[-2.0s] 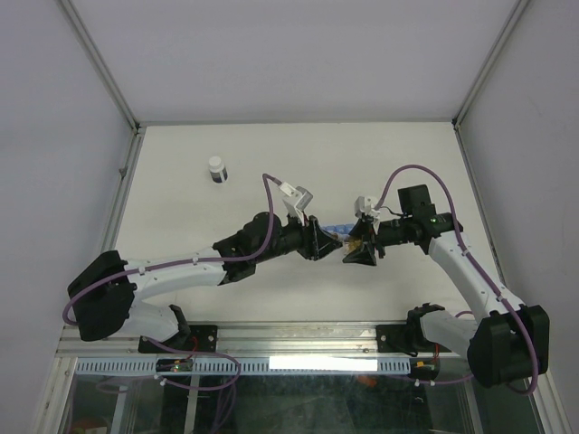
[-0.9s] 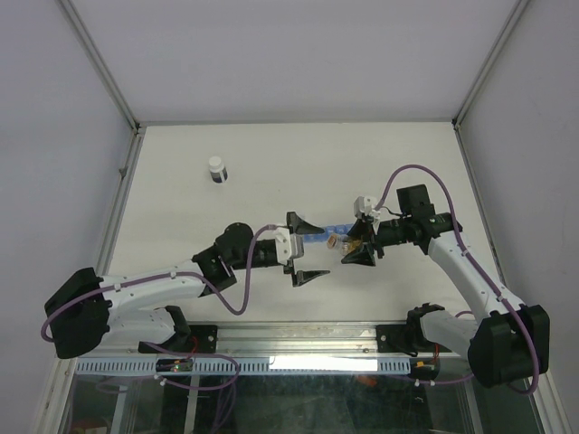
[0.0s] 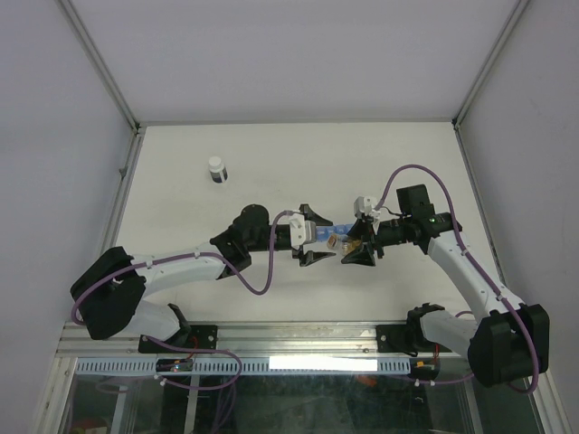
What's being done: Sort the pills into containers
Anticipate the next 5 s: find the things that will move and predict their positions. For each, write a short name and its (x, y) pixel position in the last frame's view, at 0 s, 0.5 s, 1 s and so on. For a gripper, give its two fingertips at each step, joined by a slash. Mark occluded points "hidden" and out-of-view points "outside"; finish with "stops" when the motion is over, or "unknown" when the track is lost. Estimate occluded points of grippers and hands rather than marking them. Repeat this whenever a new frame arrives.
robot's left gripper: (333, 225)/(336, 253) (334, 227)/(337, 251) (338, 228)/(340, 248) (339, 233)/(340, 248) (339, 231)/(345, 242) (328, 211)/(341, 237) (323, 223)/(324, 262) (333, 225)/(332, 258) (337, 231)/(336, 251) (337, 237)/(337, 250) (332, 237)/(341, 247)

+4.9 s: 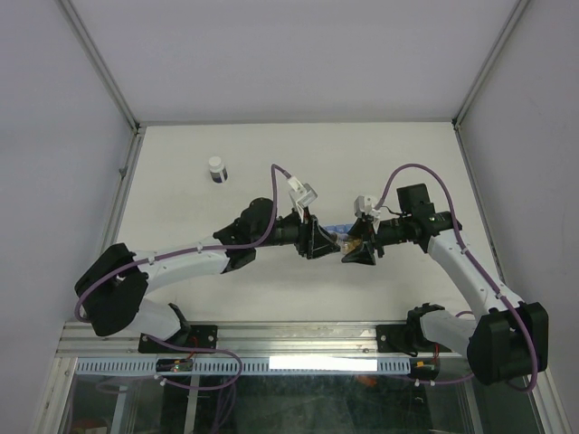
robot's left gripper: (334, 238)/(340, 247) (320, 227)/(333, 250) (326, 224)/(328, 261) (335, 224)/(335, 253) (337, 233)/(336, 249) (337, 236)/(340, 249) (331, 230)/(346, 247) (321, 217)/(335, 252) (329, 221)/(332, 256) (336, 225)/(336, 249) (337, 232)/(337, 247)

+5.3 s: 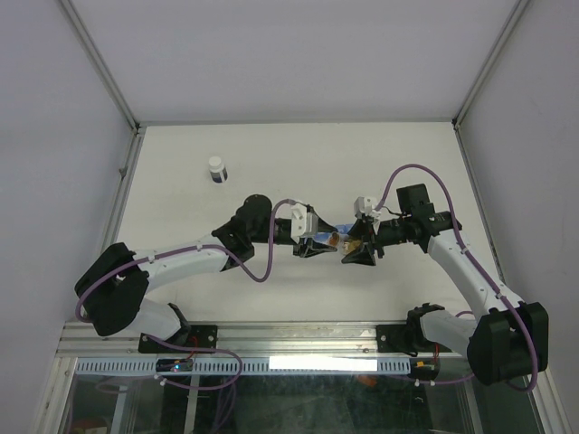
robot's left gripper: (337, 232)/(337, 247) (335, 234)/(342, 243) (332, 233)/(341, 236) (331, 234)/(343, 236) (326, 228)/(349, 235) (318, 226)/(327, 263) (330, 218)/(332, 253) (337, 222)/(337, 247) (338, 231)/(337, 246) (339, 234)/(343, 244) (330, 228)/(337, 232)

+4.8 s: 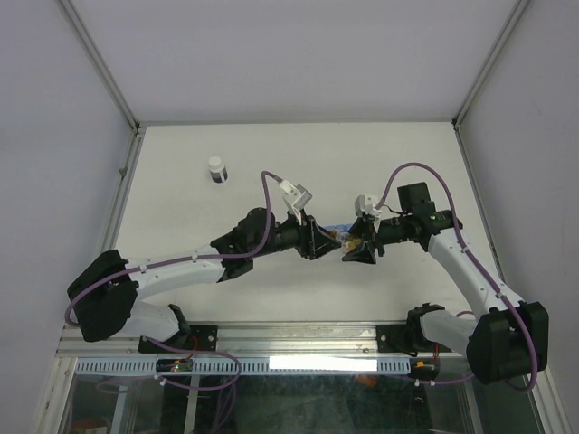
clear pill bottle with yellow pills: (349, 241) (348, 241) (348, 241) (348, 241) (348, 242) (354, 221) (368, 172) (406, 134) (377, 181) (334, 220) (318, 222)
small bottle cap with orange center: (335, 236) (321, 225) hidden hidden hidden hidden hidden hidden hidden hidden (229, 215)
robot's left gripper: (333, 234)/(340, 241) (321, 227)/(329, 229) (241, 226)/(252, 222) (223, 224)/(234, 220) (221, 221)/(233, 217) (218, 224)/(236, 219) (245, 198)/(267, 199) (261, 199)/(271, 214) (266, 205)/(272, 223) (256, 217)/(272, 222) (238, 222)/(261, 223)
robot's right gripper: (342, 258)/(341, 241) (341, 258)/(340, 241) (341, 258)/(340, 241) (342, 258)/(341, 241) (342, 258)/(341, 242) (343, 258)/(342, 241) (348, 220)/(352, 203) (385, 135)/(393, 114) (362, 193)/(367, 172) (329, 235)/(330, 218) (316, 237)/(316, 222)

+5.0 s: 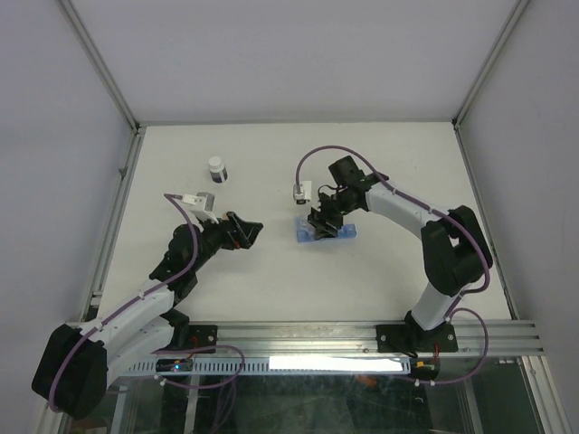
clear pill bottle with yellow pills: (317, 222) (316, 223) (315, 225) (313, 225) (313, 225) (312, 225) (315, 224) (327, 210) (340, 191) (347, 199) (347, 201)
robot's left gripper: (238, 222)/(261, 223) (234, 224)/(258, 224) (234, 225)/(258, 225) (234, 225)/(258, 225) (234, 225)/(258, 225) (234, 225)/(258, 225) (234, 225)/(258, 225) (234, 221)/(258, 223) (222, 220)/(249, 216) (212, 222)/(238, 217) (218, 218)/(238, 216)
robot's right gripper: (315, 237)/(316, 223) (318, 241)/(319, 226) (320, 243)/(322, 229) (321, 243)/(323, 229) (321, 243)/(322, 228) (321, 243)/(322, 229) (321, 243)/(322, 229) (325, 223)/(328, 208) (333, 205)/(335, 189) (336, 213)/(339, 196) (336, 214)/(338, 197)

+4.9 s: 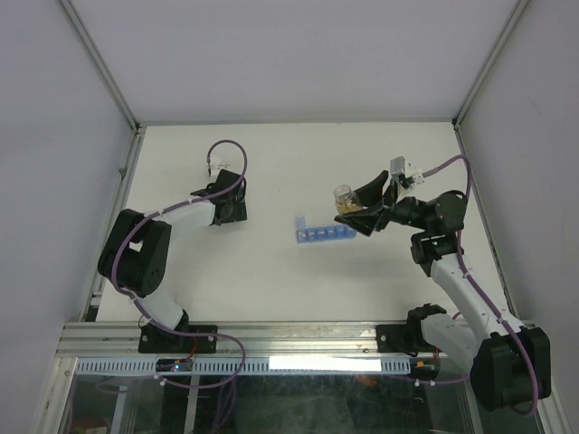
clear pill bottle with yellow pills: (347, 201) (347, 201) (347, 201) (346, 207) (343, 215) (336, 225) (335, 225) (335, 224) (335, 224) (336, 225) (338, 229)
small bottle cap with orange center: hidden hidden hidden hidden (286, 218) (312, 219) (320, 218) (321, 218) (322, 217) (324, 218) (326, 220)
robot's left gripper: (216, 219)/(238, 216) (221, 218)/(236, 216) (223, 216)/(234, 215) (242, 217)/(253, 215) (297, 220)/(299, 222) (313, 216)/(314, 218) (320, 215)/(322, 217) (318, 215)/(323, 217) (318, 215)/(325, 217) (319, 216)/(327, 217) (324, 217)/(329, 224)
robot's right gripper: (336, 214)/(338, 197) (336, 213)/(339, 197) (336, 213)/(339, 197) (336, 223)/(337, 206) (336, 228)/(337, 211) (328, 241)/(328, 222) (326, 239)/(327, 221) (326, 238)/(328, 220) (327, 238)/(330, 220) (327, 238)/(330, 221) (328, 242)/(330, 226)

